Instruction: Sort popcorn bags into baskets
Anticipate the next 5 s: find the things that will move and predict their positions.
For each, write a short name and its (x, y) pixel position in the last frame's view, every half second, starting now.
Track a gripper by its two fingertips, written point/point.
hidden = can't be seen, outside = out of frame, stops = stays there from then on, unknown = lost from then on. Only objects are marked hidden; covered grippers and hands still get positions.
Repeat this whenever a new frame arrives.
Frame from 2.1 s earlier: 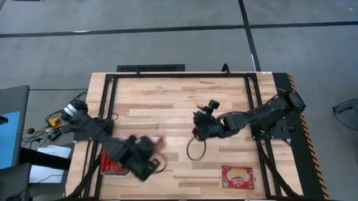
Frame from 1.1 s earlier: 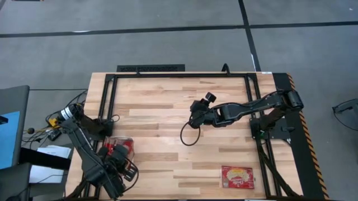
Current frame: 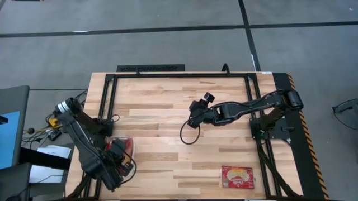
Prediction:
robot's left gripper: (122, 153)/(122, 153) (126, 154)/(127, 154) (126, 157)/(126, 158) (116, 155)/(116, 155) (114, 155)/(115, 155) (112, 155)/(113, 155) (113, 156)/(114, 157) (109, 156)/(113, 158) (130, 147)/(135, 150) (174, 147)/(176, 152) (181, 143)/(182, 148)
robot's right gripper: (190, 107)/(194, 101) (190, 107)/(194, 102) (190, 107)/(194, 101) (190, 107)/(194, 102) (193, 109)/(196, 104) (193, 110)/(196, 104) (193, 110)/(196, 105) (193, 112)/(196, 106) (204, 123)/(207, 116) (230, 157)/(231, 149) (234, 173)/(235, 166)

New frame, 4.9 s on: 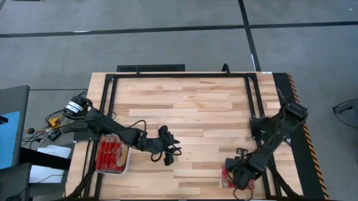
red popcorn bag: (238, 178) (219, 158) (201, 139) (189, 148) (186, 159) (186, 159) (183, 154) (182, 142) (181, 134) (179, 132) (176, 131)
robot's left gripper: (181, 143)/(182, 148) (181, 140)/(182, 145) (173, 141)/(175, 146) (166, 140)/(169, 144) (165, 137)/(168, 141) (166, 134)/(169, 138) (163, 135)/(166, 139) (161, 136)/(164, 139) (161, 134)/(164, 137) (161, 133)/(164, 136) (159, 129)/(163, 132)
robot's right gripper: (236, 172)/(236, 165) (229, 173)/(229, 171) (208, 125)/(208, 125) (193, 139)/(194, 137) (193, 143)/(191, 138) (185, 148)/(181, 139) (185, 147)/(183, 141) (189, 128)/(190, 125) (182, 126)/(183, 117) (183, 127)/(184, 125) (179, 119)/(179, 119)

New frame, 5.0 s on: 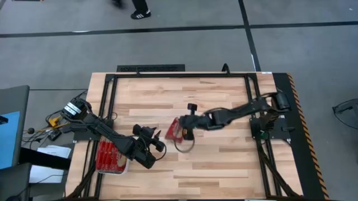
red popcorn bag: (176, 131) (175, 129) (174, 128) (172, 128) (170, 128) (160, 133) (143, 140) (135, 144) (127, 149) (131, 146) (142, 139)
robot's left gripper: (159, 129)/(163, 132) (162, 129)/(165, 132) (161, 128)/(166, 134) (162, 127)/(168, 134) (165, 131)/(165, 132) (158, 137)/(159, 137) (133, 148)/(133, 148) (119, 160)/(119, 160) stops
robot's right gripper: (179, 119)/(179, 119) (175, 120)/(175, 120) (171, 119)/(171, 118) (169, 119)/(169, 119) (168, 121)/(168, 121) (169, 121)/(171, 116) (174, 122)/(178, 113) (173, 122)/(176, 112) (173, 122)/(177, 113) (175, 123)/(179, 114) (177, 124)/(180, 115)

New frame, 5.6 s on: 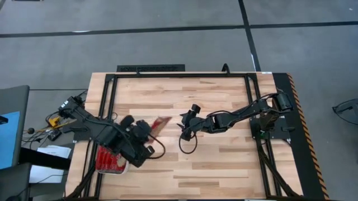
red popcorn bag: (157, 130) (151, 137) (146, 144) (140, 151) (126, 150) (121, 152) (122, 153) stops
robot's left gripper: (150, 134)/(150, 134) (165, 147)/(165, 147) (158, 154)/(158, 154) (136, 155)/(136, 155) (121, 156)/(121, 156) (110, 152)/(111, 152) (118, 158)/(119, 159) (118, 157)/(120, 158) (117, 150)/(123, 153) (153, 132)/(156, 135) (181, 123)/(181, 124)
robot's right gripper: (177, 124)/(180, 115) (177, 124)/(180, 115) (177, 124)/(181, 115) (177, 124)/(181, 115) (177, 125)/(180, 116) (177, 125)/(180, 116) (177, 124)/(181, 115) (177, 124)/(181, 115) (178, 126)/(182, 117) (193, 129)/(194, 119) (219, 122)/(219, 121)

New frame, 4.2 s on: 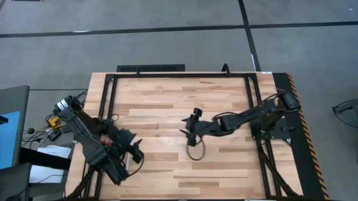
robot's left gripper: (135, 137)/(140, 141) (166, 128)/(167, 130) (181, 116)/(181, 116) (163, 102)/(163, 102) (152, 110)/(152, 110) (144, 115)/(144, 115) (140, 113)/(140, 113) stops
robot's right gripper: (179, 129)/(182, 120) (206, 128)/(206, 118) (225, 121)/(225, 120) (235, 112)/(235, 112) (230, 114)/(230, 114) (232, 115)/(232, 115) (228, 113)/(228, 112) (224, 114)/(224, 113) stops

